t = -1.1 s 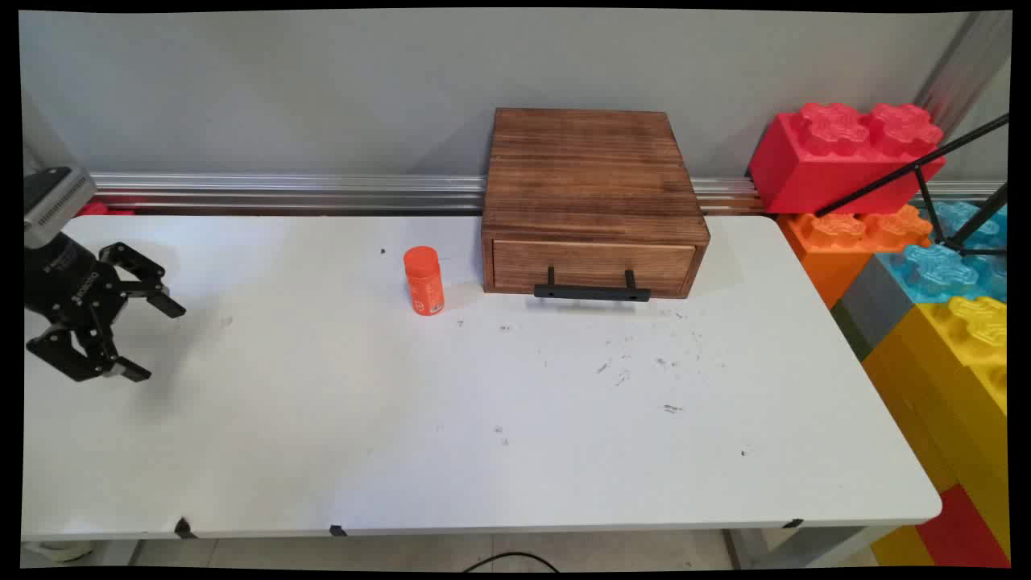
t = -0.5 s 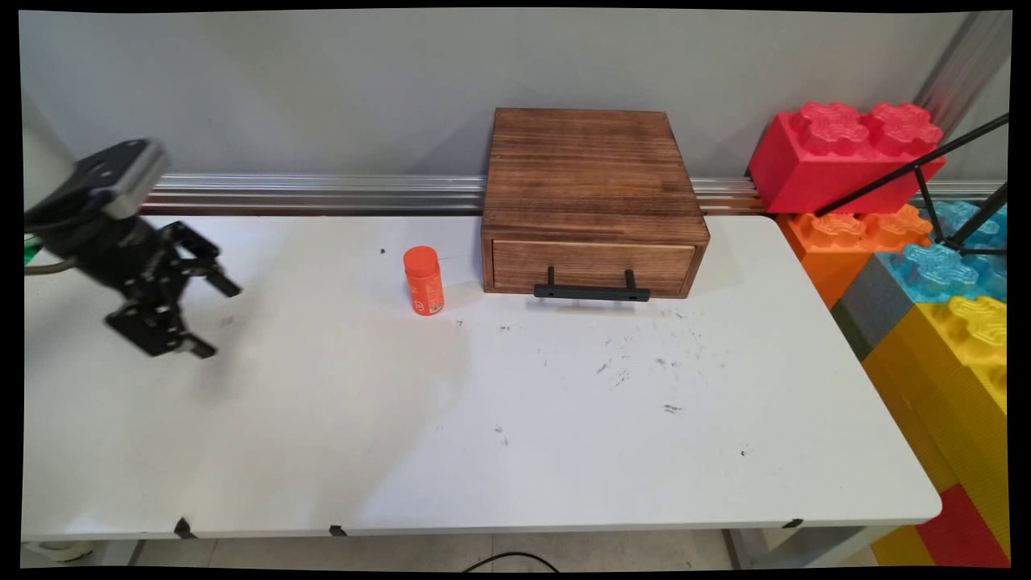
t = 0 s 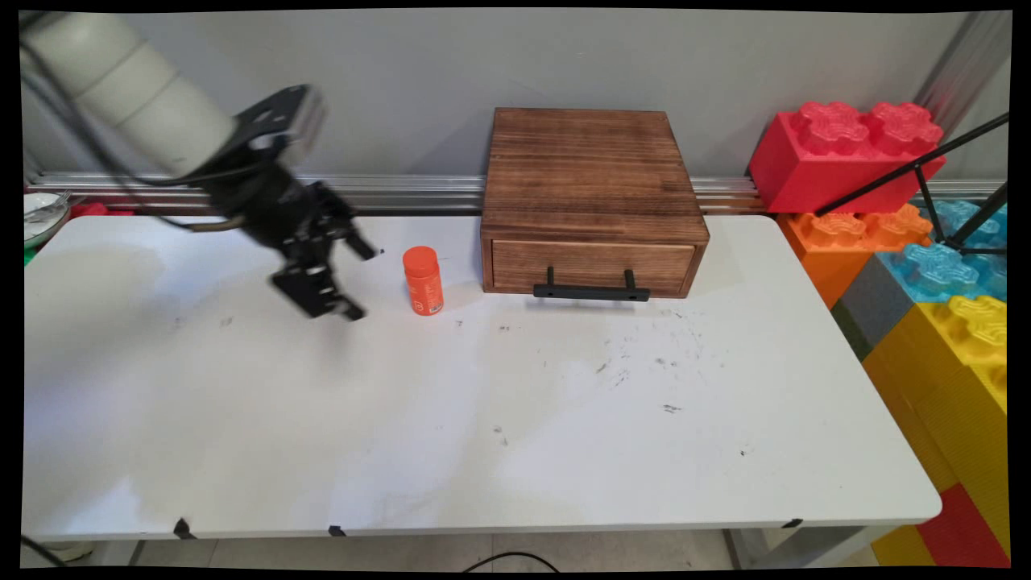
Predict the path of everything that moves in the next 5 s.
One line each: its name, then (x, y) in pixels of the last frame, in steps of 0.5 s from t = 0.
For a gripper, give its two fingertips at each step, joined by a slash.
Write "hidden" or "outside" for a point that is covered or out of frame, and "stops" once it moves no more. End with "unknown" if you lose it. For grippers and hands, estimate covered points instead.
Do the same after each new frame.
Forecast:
wooden drawer with black handle: (586, 206) (586, 206) (586, 206) (586, 206) (586, 206) (586, 206) (586, 206) (586, 206) (587, 207) (588, 215) (590, 234)
black robot gripper: (372, 255)/(358, 314) (451, 242)/(445, 302) (531, 230)/(532, 290) (568, 236)/(573, 296) (577, 253)/(584, 313) (584, 264)/(590, 324) (588, 271)/(595, 331) (590, 276)/(597, 336) (591, 280)/(600, 341) (593, 293)/(601, 358) (596, 319)/(604, 388)

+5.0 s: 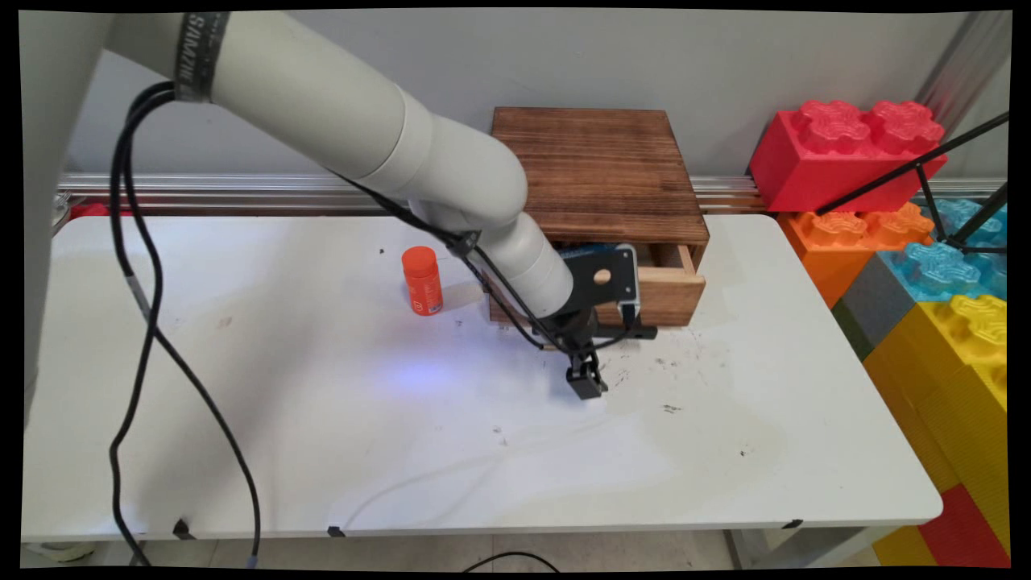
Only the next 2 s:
wooden drawer with black handle: (590, 234) (593, 255) (596, 278) (600, 298) (603, 314)
orange and green snack packet: hidden (577, 250) (577, 270) (577, 288) (578, 301)
small blue box: (586, 259) (588, 281) (592, 306) (595, 327) (598, 343)
black robot gripper: (596, 319)/(604, 388) (601, 348)/(610, 422) (604, 381)/(615, 459) (606, 409)/(616, 490) (609, 430)/(619, 514)

